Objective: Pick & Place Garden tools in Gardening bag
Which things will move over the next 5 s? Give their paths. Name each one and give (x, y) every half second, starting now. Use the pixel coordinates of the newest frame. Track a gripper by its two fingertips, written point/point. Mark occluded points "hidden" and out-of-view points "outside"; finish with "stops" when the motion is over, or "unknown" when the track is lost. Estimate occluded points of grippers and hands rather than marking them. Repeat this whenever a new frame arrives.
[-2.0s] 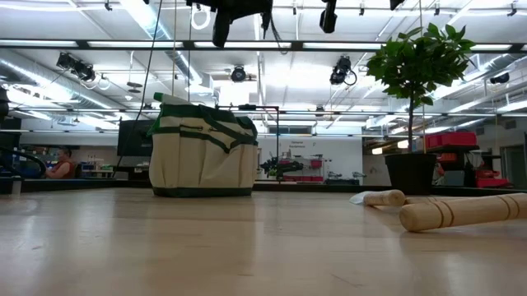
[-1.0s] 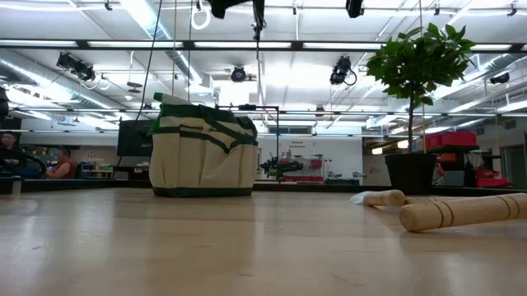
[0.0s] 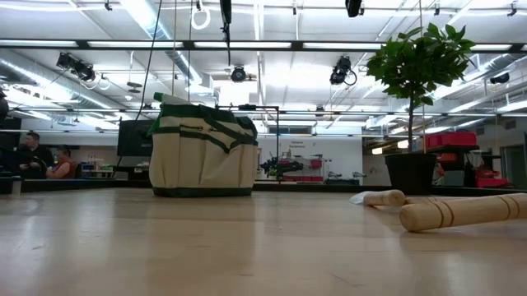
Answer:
green-handled pruning shears: (226, 23) (224, 22) (222, 21) (215, 52) (207, 82) (205, 95) (203, 100) (203, 100) hidden hidden hidden
robot's left gripper: outside outside outside (219, 25)/(220, 22) (214, 63)/(215, 61) (210, 80)/(211, 78) (209, 81)/(211, 79) (209, 81)/(211, 80) (208, 83)/(210, 80) (208, 84)/(211, 79) (215, 65)/(218, 59)

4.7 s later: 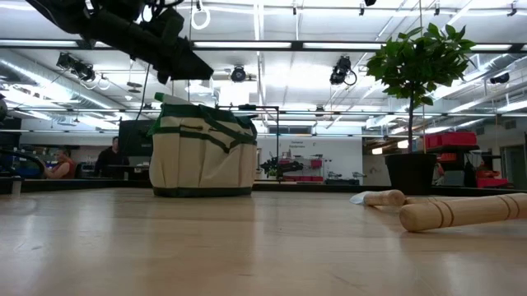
robot's left gripper: (211, 76)/(214, 71) (218, 59)/(219, 52) (223, 31)/(222, 21) (226, 9)/outside outside outside outside outside outside outside outside
robot's right gripper: outside outside outside outside outside outside outside outside outside (417, 6)/(417, 6) (415, 37)/(415, 37)

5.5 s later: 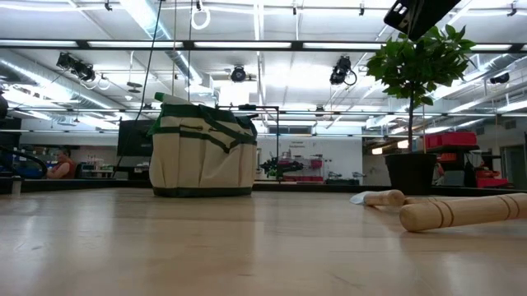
wooden-handled garden trowel: (473, 204) (473, 204) (473, 204) (473, 204) (473, 204) (473, 204) (473, 204) (474, 204) (477, 204) (475, 194) (450, 150)
robot's right gripper: (415, 36)/(413, 38) (423, 44)/(419, 47) (438, 83)/(419, 93) (454, 94)/(419, 111) (484, 162)/(444, 168) (487, 199)/(445, 198) (482, 215)/(443, 209) (476, 219)/(447, 214) (473, 218)/(456, 216) (476, 217)/(463, 216) (440, 156)/(429, 159)

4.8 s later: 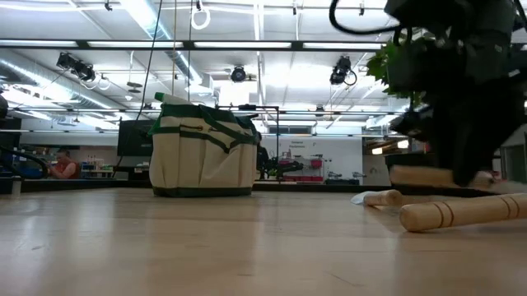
wooden-handled garden trowel: (471, 180) (417, 105) (358, 54) (332, 21) (316, 2) hidden hidden hidden hidden hidden hidden
robot's right gripper: (460, 187)/(448, 188) (391, 102)/(384, 107) (332, 45)/(330, 52) outside outside outside outside stops

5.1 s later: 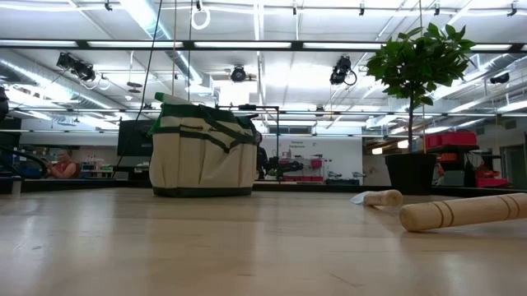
wooden-handled garden trowel: hidden hidden hidden hidden hidden hidden hidden hidden (221, 45) (208, 92) (202, 112)
robot's left gripper: outside outside outside outside outside outside outside outside (234, 24)/(235, 19) (218, 71)/(220, 69) (213, 84)/(215, 81)

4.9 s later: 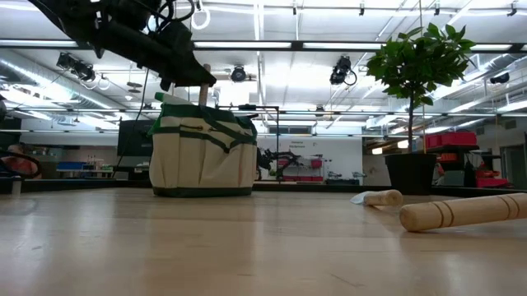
wooden-handled garden trowel: (203, 105) (199, 138) hidden hidden hidden hidden hidden hidden hidden hidden hidden
robot's left gripper: (213, 84)/(215, 81) (211, 88)/(215, 83) (221, 67)/(225, 56) (231, 34)/(234, 23) (233, 29)/(235, 16) stops
robot's right gripper: outside outside outside outside (319, 12)/(317, 22) (359, 56)/(339, 65) (381, 93)/(351, 96) (388, 139)/(351, 137) (395, 173)/(354, 172) (398, 194)/(355, 193) (405, 209)/(365, 208)

